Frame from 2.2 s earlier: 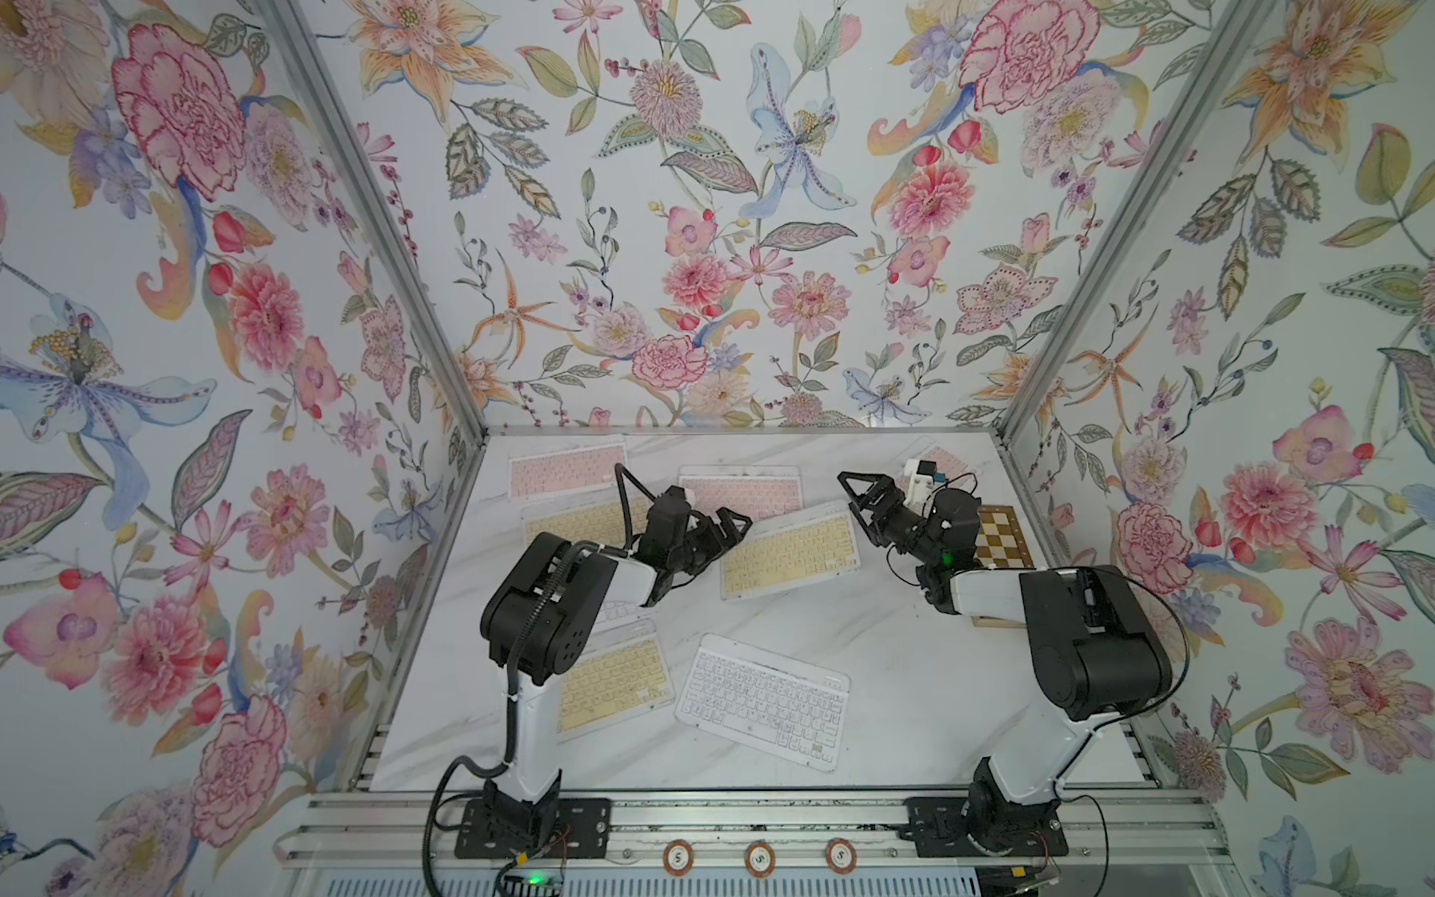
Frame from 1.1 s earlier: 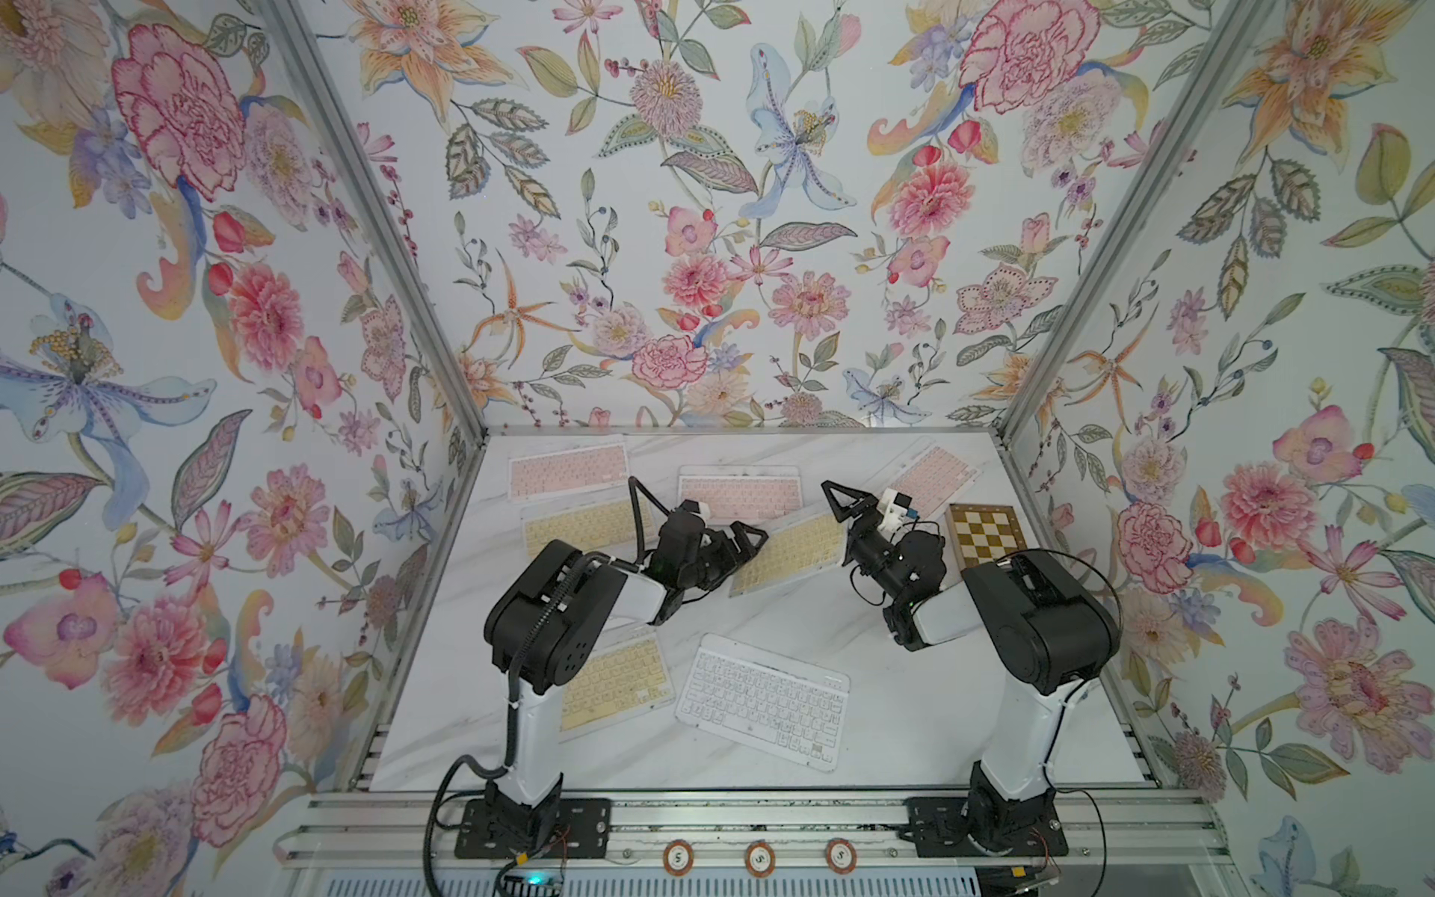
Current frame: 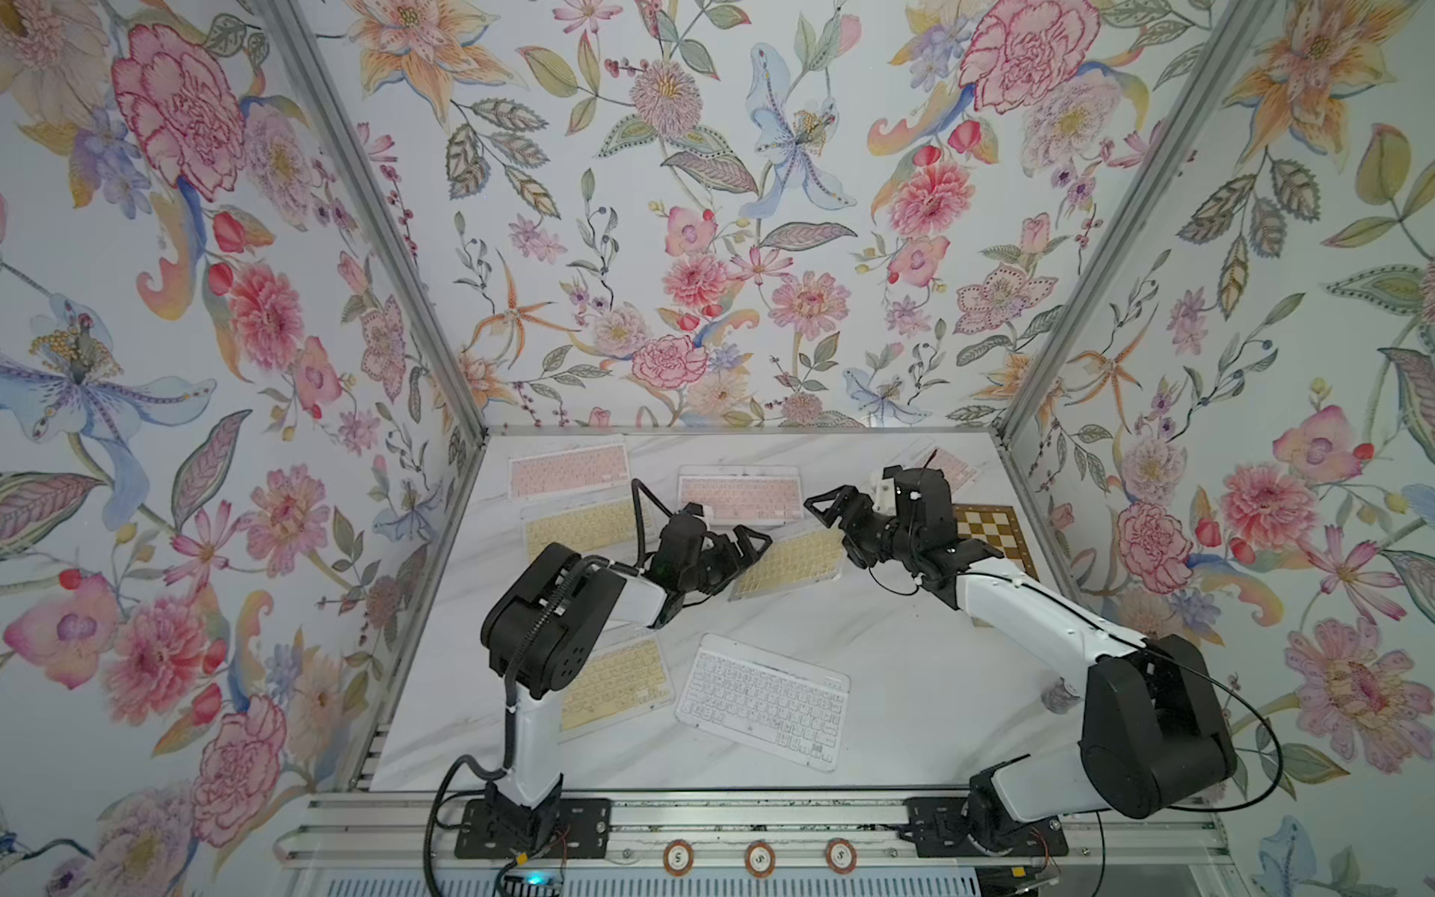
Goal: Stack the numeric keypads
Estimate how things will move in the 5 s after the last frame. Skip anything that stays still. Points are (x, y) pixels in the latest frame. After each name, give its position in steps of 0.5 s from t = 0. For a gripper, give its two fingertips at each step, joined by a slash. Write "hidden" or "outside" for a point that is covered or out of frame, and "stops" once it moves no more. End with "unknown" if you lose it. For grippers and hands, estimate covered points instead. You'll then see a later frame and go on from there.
yellow keyboard: (783, 561) (780, 561) (780, 561) (800, 547) (778, 487) (749, 475) (742, 478) stops
robot's left gripper: (742, 565)/(771, 541) (739, 566)/(768, 541) (739, 563)/(769, 538) (730, 549)/(762, 526) (678, 488)/(714, 467) (671, 485)/(706, 464) (670, 496)/(705, 475) stops
robot's right gripper: (806, 503)/(828, 532) (815, 520)/(835, 531) (827, 533)/(834, 536) (844, 519)/(846, 520) (828, 467)/(830, 468) (801, 453)/(802, 454) (790, 456)/(791, 457) (787, 463)/(787, 464) stops

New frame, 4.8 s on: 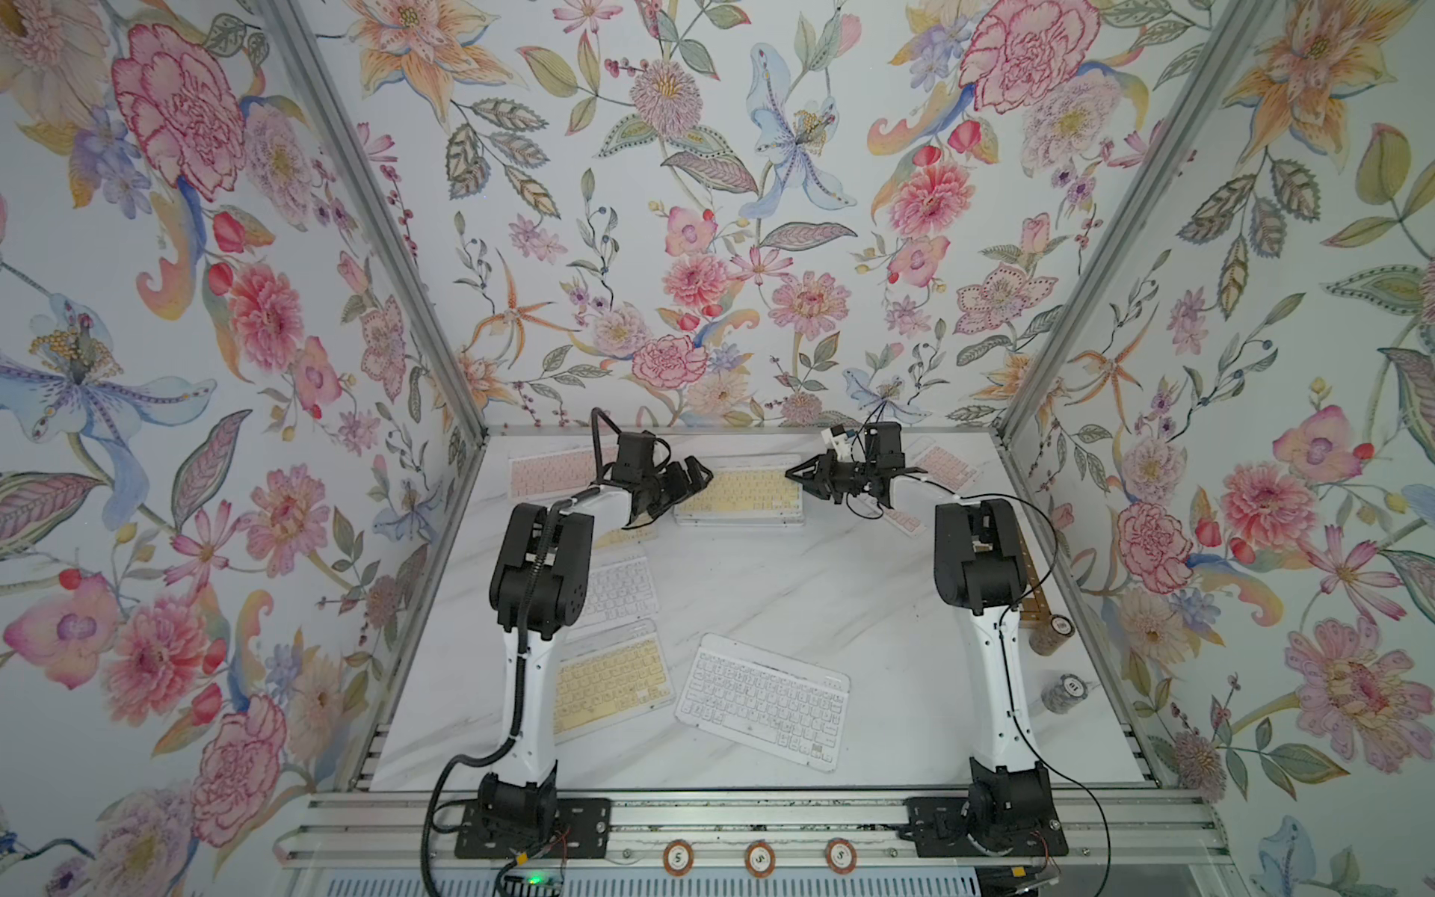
white keyboard: (762, 700) (762, 700) (762, 700) (762, 700) (762, 700) (762, 700) (762, 700) (762, 700) (755, 701) (747, 693) (758, 629)
robot's left gripper: (678, 496)/(712, 475) (676, 501)/(710, 479) (676, 505)/(710, 484) (676, 500)/(711, 479) (671, 504)/(708, 485) (669, 527)/(705, 505) (691, 586)/(737, 580) (690, 616)/(737, 616) (690, 643)/(737, 644) (693, 633)/(741, 632) (714, 568)/(761, 565)
robot's right gripper: (786, 473)/(789, 479) (785, 467)/(790, 475) (785, 469)/(795, 481) (785, 467)/(799, 479) (789, 469)/(814, 485) (782, 512)/(822, 518) (816, 618)/(866, 628) (823, 672)/(876, 694) (786, 677)/(836, 701) (784, 668)/(831, 700) (794, 607)/(832, 645)

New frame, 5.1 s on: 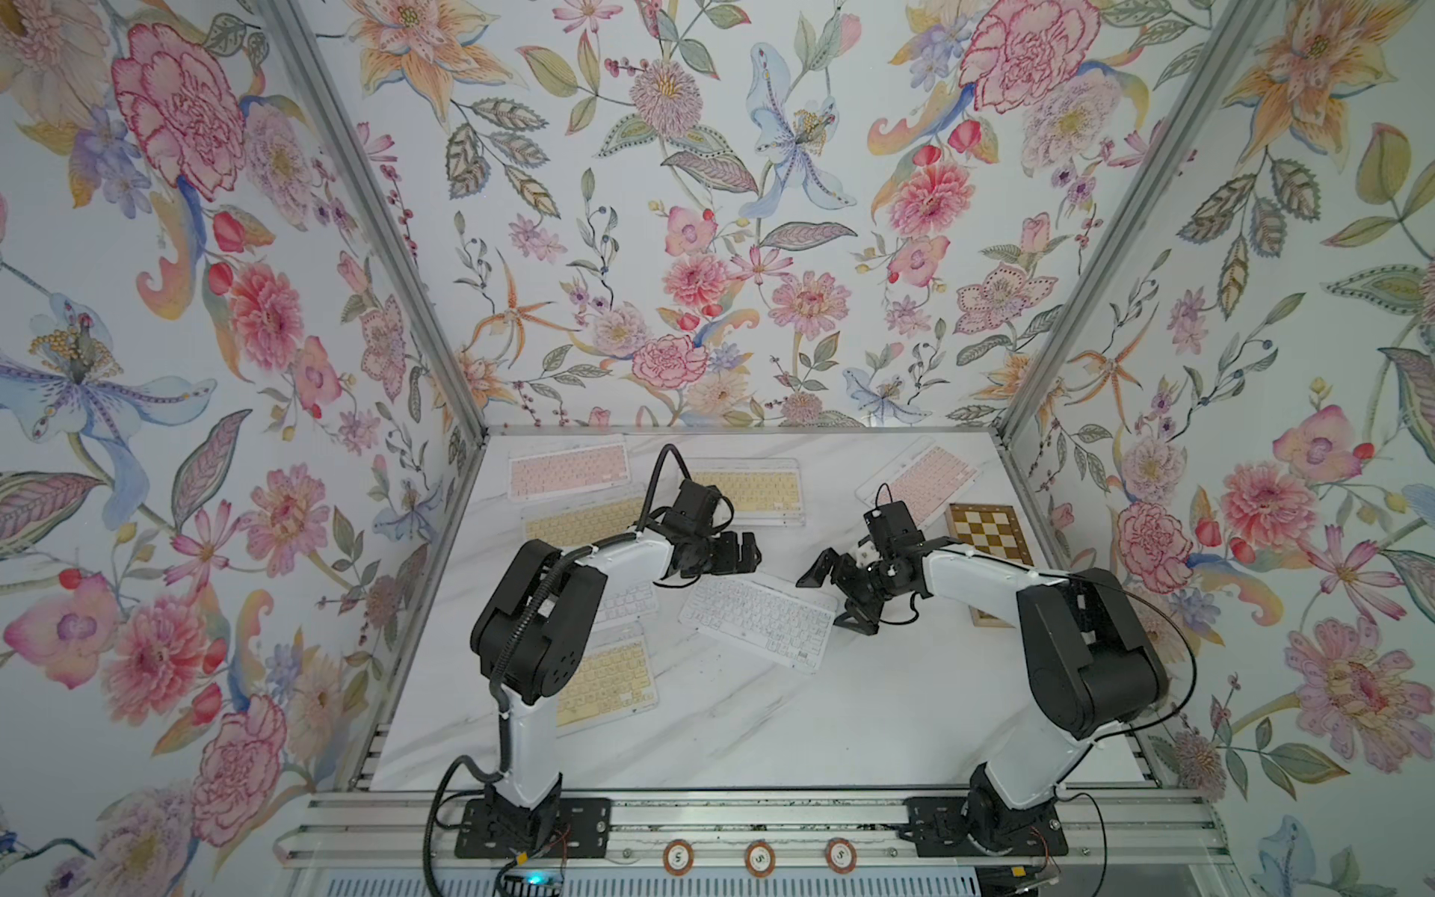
white keyboard: (760, 617) (758, 597) (756, 592) (755, 592) (753, 592) (755, 587) (758, 576) (759, 566) (754, 563) (746, 571) (741, 585)
robot's left gripper: (716, 564)/(761, 559) (712, 563)/(757, 555) (667, 564)/(712, 553) (679, 563)/(721, 550) (689, 563)/(731, 551) (691, 561)/(732, 550) (691, 559)/(728, 541) (690, 563)/(716, 534) stops
robot's right gripper: (798, 585)/(834, 622) (815, 553)/(849, 580) (809, 551)/(846, 573) (801, 543)/(830, 567) (802, 547)/(827, 573) (805, 541)/(826, 568) (807, 516)/(824, 539) (812, 485)/(816, 512) (816, 477)/(809, 505) (795, 485)/(790, 521) (772, 504)/(790, 540)

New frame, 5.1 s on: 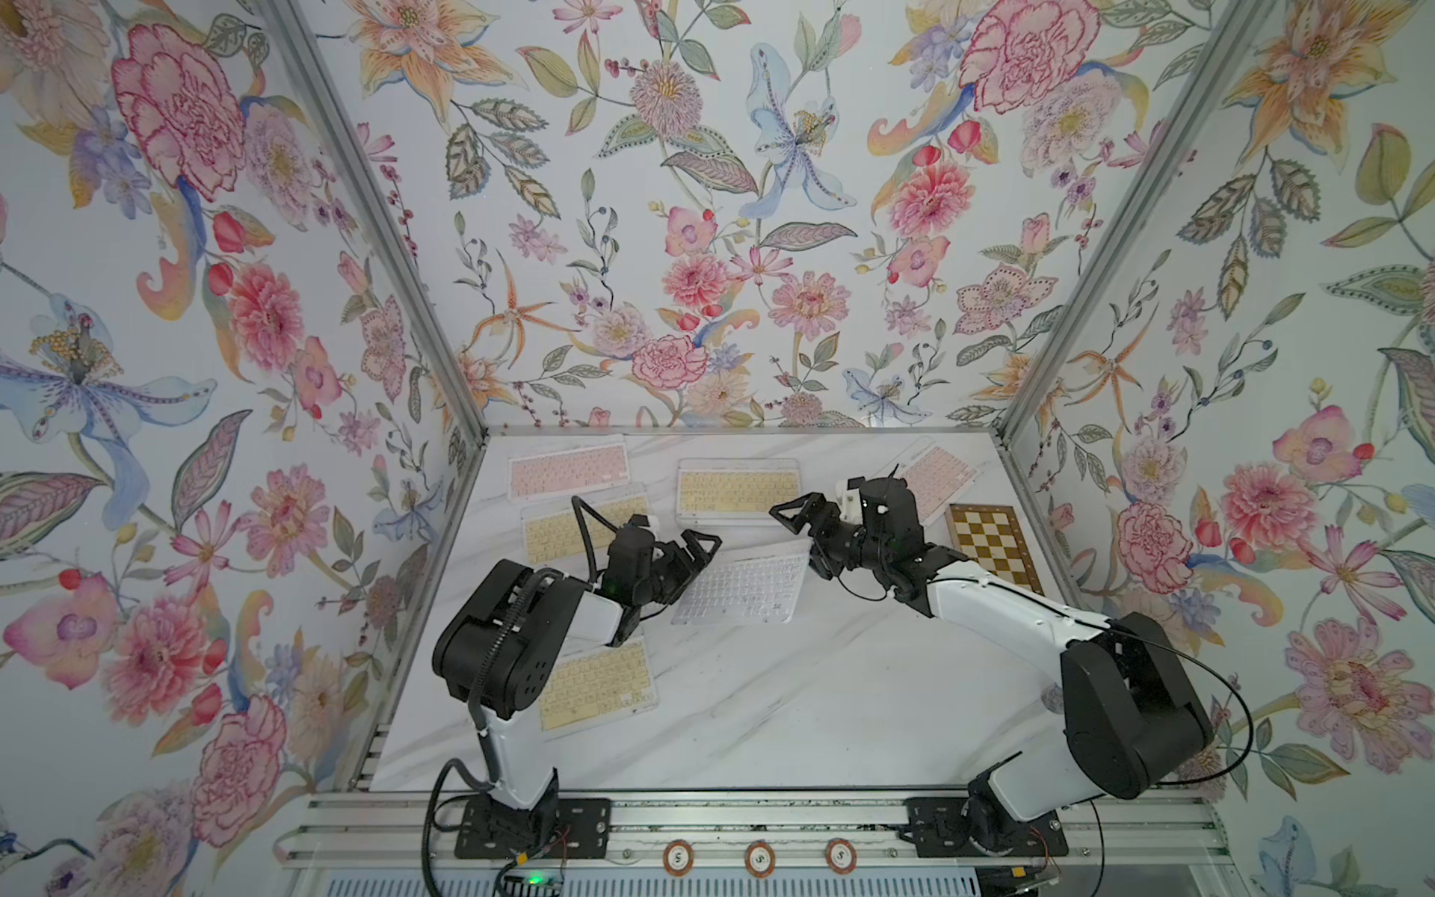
white keyboard: (740, 588) (729, 590) (735, 583) (741, 576) (746, 574) (751, 574) (751, 574) (764, 533) (758, 505) (747, 479) (736, 462)
robot's left gripper: (695, 570)/(720, 541) (694, 571)/(720, 541) (691, 568)/(717, 539) (686, 562)/(713, 533) (674, 577)/(704, 550) (679, 579)/(710, 553) (681, 579)/(711, 553) (681, 565)/(710, 539) (717, 537)/(733, 511) (722, 506)/(726, 499) (716, 490)/(717, 488)
robot's right gripper: (772, 511)/(791, 544) (770, 537)/(783, 552) (779, 553)/(783, 556) (782, 515)/(787, 519) (781, 514)/(785, 519) (779, 518)/(786, 530) (785, 521)/(787, 524) (801, 493)/(803, 496) (801, 437)/(801, 439) (791, 440)/(792, 445) (793, 455)/(794, 479)

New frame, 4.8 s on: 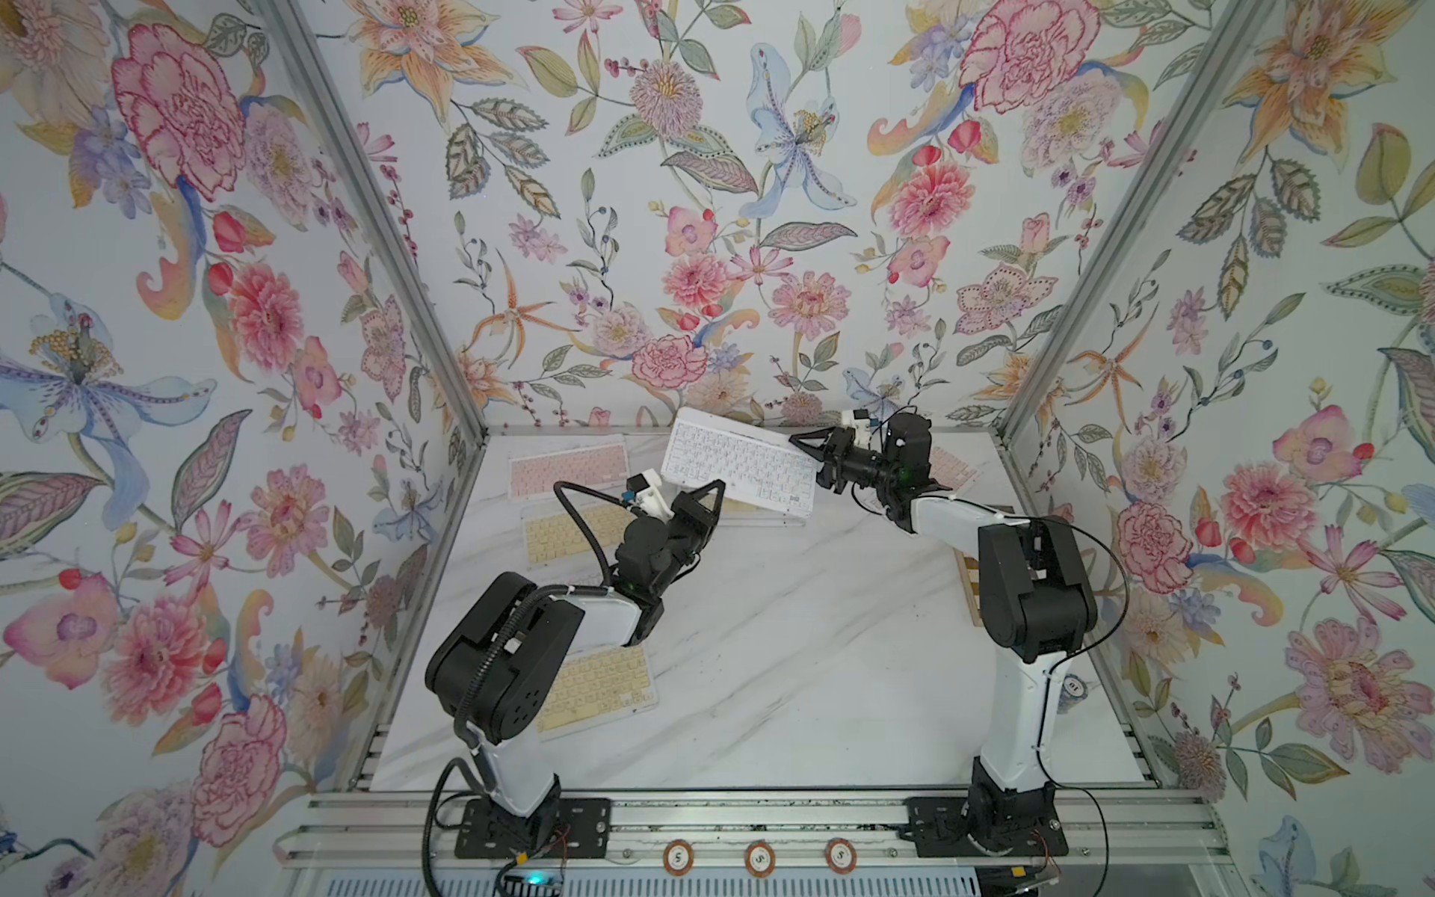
robot's left gripper: (721, 484)/(721, 483) (715, 479)/(715, 477) (714, 480)/(715, 478) (686, 502)/(702, 473) (665, 485)/(690, 455) (669, 499)/(697, 470) stops
robot's right gripper: (791, 438)/(792, 456) (794, 480)/(793, 501) (786, 483)/(785, 488) (798, 473)/(798, 475) (796, 478)/(797, 480) (791, 486)/(791, 488) (792, 488)/(792, 491) (790, 490)/(792, 498) (790, 495)/(797, 505) (785, 494)/(799, 506) (794, 491)/(818, 503)

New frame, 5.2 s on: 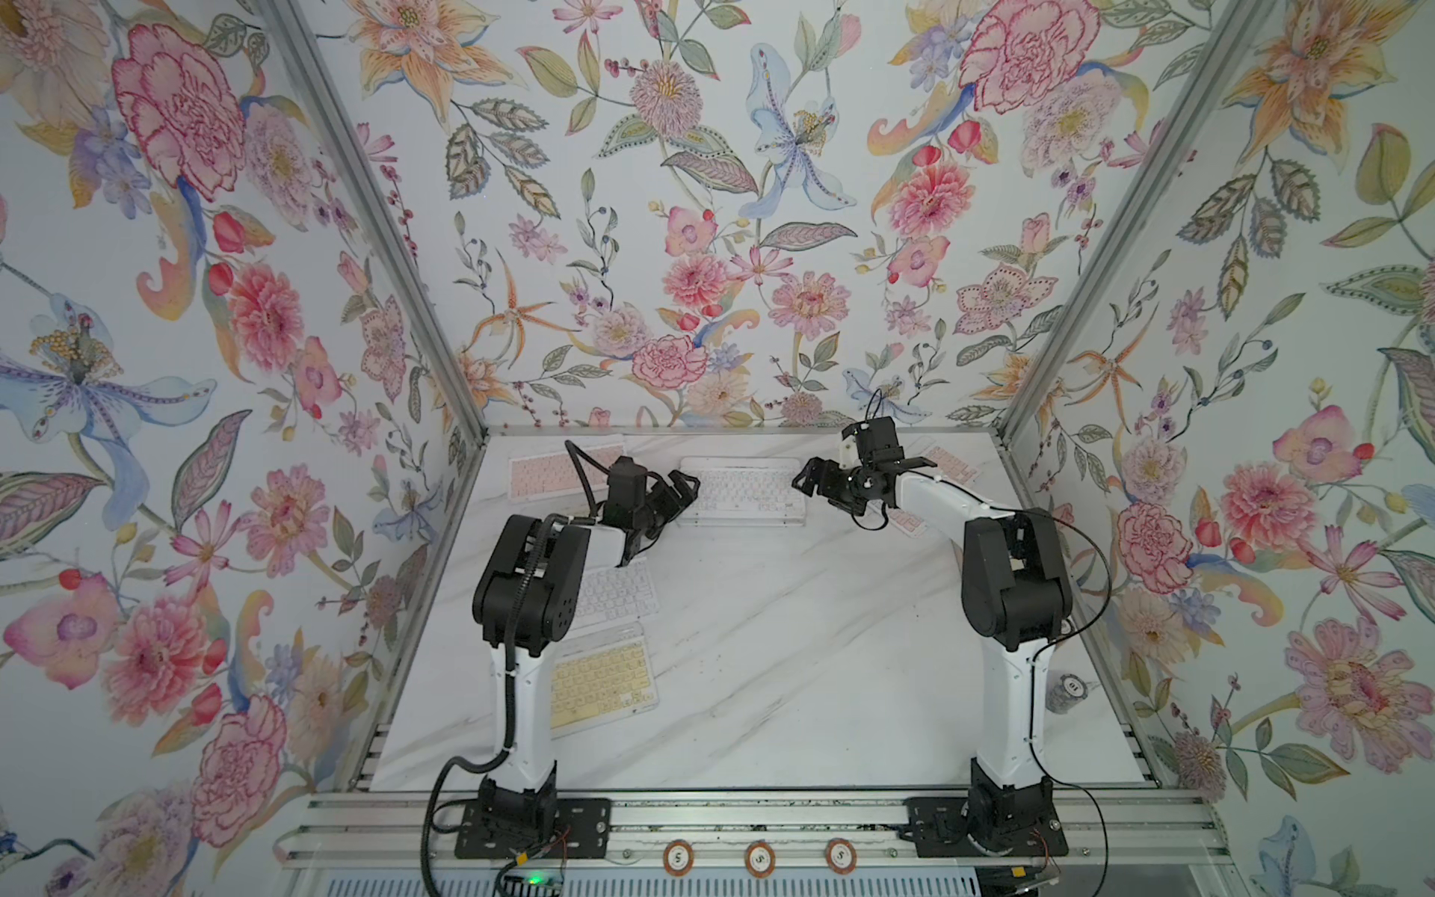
pink keyboard: (919, 487) (919, 487) (918, 488) (905, 500) (868, 542) (845, 566) (841, 568) (830, 574) (769, 597) stops
robot's left gripper: (668, 509)/(696, 481) (700, 491)/(736, 471) (735, 502)/(773, 486) (732, 511)/(770, 494) (719, 515)/(756, 498) (710, 536)/(747, 518) (721, 561)/(758, 544) (724, 565)/(760, 547) (707, 583)/(744, 564) (677, 590)/(719, 573) (685, 587)/(727, 571)
robot's right gripper: (794, 483)/(829, 498) (864, 463)/(906, 481) (864, 489)/(908, 504) (845, 499)/(889, 511) (810, 541)/(855, 551) (837, 510)/(879, 529) (858, 498)/(899, 518) (845, 517)/(886, 535) (795, 550)/(834, 568) (799, 556)/(835, 576) (797, 563)/(832, 581)

